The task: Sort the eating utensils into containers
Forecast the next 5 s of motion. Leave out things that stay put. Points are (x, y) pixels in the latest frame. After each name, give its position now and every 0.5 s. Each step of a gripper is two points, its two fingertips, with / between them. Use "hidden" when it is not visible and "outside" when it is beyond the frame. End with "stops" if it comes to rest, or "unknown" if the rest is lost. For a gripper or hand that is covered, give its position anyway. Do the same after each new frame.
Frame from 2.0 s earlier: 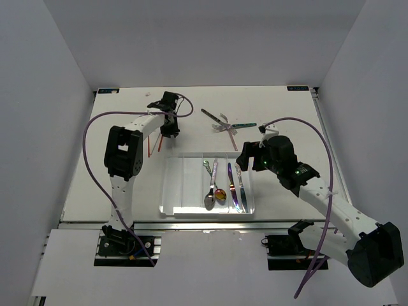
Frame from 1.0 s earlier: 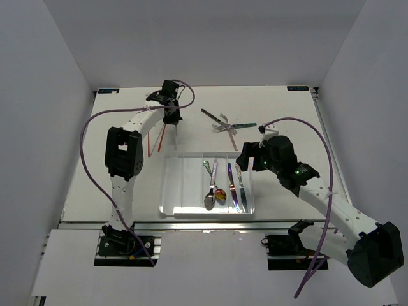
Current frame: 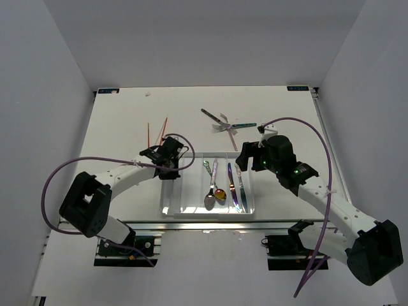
white chopstick: (172, 177) (175, 184) (177, 186) stops
orange chopstick: (163, 135) (163, 135) (163, 135) (163, 135) (163, 135) (163, 135) (165, 134) (171, 134) (176, 135) (174, 146) (170, 168)
robot's left gripper: (173, 177)/(173, 177) (174, 179)/(174, 179) (167, 183)/(178, 182) (149, 138)/(170, 134) (150, 132)/(157, 132) (159, 135)/(165, 135) (160, 140)/(165, 139) (165, 141)/(165, 141) (176, 137)/(176, 137) (175, 137)/(175, 137) (168, 175)/(168, 175)

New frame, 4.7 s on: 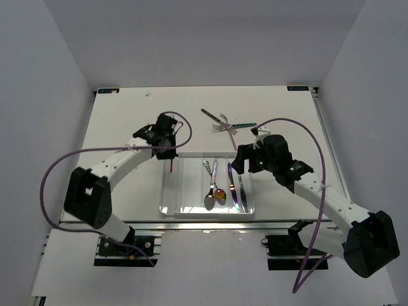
orange chopstick: (173, 150) (170, 174) (172, 185) stops
orange chopstick: (149, 140) (149, 140) (149, 140) (149, 140) (149, 140) (149, 140) (149, 140) (147, 143) (143, 143) (179, 170) (175, 182)
robot's left gripper: (172, 157)/(172, 157) (169, 186)/(169, 186) (160, 183)/(178, 180) (149, 126)/(155, 124) (146, 140)/(152, 139) (147, 141)/(153, 140) (147, 143)/(151, 142) (147, 146)/(147, 146) (144, 144)/(144, 144) (177, 173)/(177, 173) (175, 184)/(175, 184)

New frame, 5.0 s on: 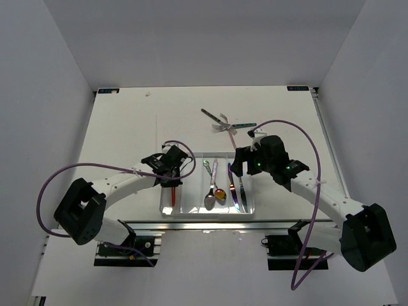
white chopstick: (156, 135) (156, 135) (156, 135) (156, 135) (156, 135) (159, 135) (159, 135) (165, 137) (173, 179) (173, 185) (172, 187)
robot's left gripper: (175, 184)/(175, 184) (165, 168)/(178, 167) (150, 136)/(154, 136) (149, 146)/(155, 144) (151, 141)/(157, 139) (157, 145)/(159, 145) (156, 145)/(156, 145) (172, 151)/(173, 151) (178, 184)/(179, 184) (173, 195)/(174, 195) (166, 184)/(181, 183)

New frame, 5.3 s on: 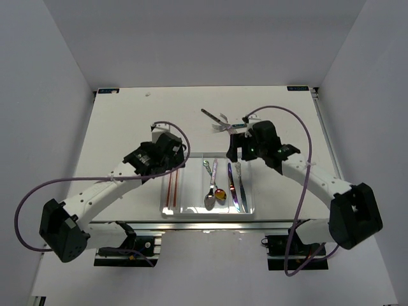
dark-handled fork: (219, 121) (219, 121) (219, 121) (219, 121) (219, 121) (218, 117) (215, 103) (217, 110) (201, 151) (193, 171) (191, 179)
robot's left gripper: (156, 162)/(178, 159) (130, 160)/(151, 156) (134, 158)/(156, 156) (137, 159)/(158, 157) (138, 161)/(159, 159) (139, 161)/(160, 160) (139, 161)/(161, 160) (120, 159)/(141, 153) (110, 156)/(131, 146) (114, 156)/(135, 147) (115, 156)/(137, 147)
robot's right gripper: (227, 154)/(244, 151) (234, 125)/(243, 122) (227, 126)/(233, 121) (218, 119)/(222, 115) (215, 123)/(219, 119) (216, 121)/(216, 121) (213, 107)/(214, 107) (215, 109)/(216, 109) (201, 159)/(202, 160) (192, 170)/(193, 170) (190, 176)/(192, 176)

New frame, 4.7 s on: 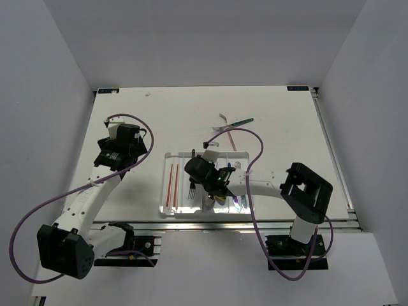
dark-handled fork: (193, 174) (190, 182) (189, 185) stops
teal-handled fork: (233, 125) (233, 125) (233, 125) (233, 125) (233, 125) (232, 125) (232, 125) (236, 127) (230, 130) (202, 171) (193, 184)
robot's right gripper: (192, 171)/(193, 172) (190, 178)/(191, 179) (185, 178)/(197, 180) (198, 131)/(210, 130) (237, 108)/(254, 111) (236, 111)/(248, 117) (237, 121)/(244, 125) (240, 126)/(241, 127) (231, 115)/(233, 116) (195, 168)/(197, 168) (190, 173)/(192, 174)

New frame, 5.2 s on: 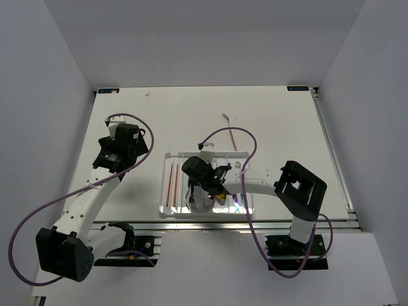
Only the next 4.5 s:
pink-handled fork: (231, 132) (231, 132) (231, 132) (231, 132) (231, 132) (215, 141) (200, 160) (194, 174) (191, 178) (189, 180)
robot's right gripper: (191, 175)/(193, 175) (188, 168)/(201, 169) (218, 114)/(229, 113) (228, 131)/(232, 130) (231, 130)/(231, 130) (222, 116)/(222, 116) (196, 164)/(196, 164) (192, 176)/(193, 177) (188, 178)/(194, 180) (196, 159)/(214, 161)

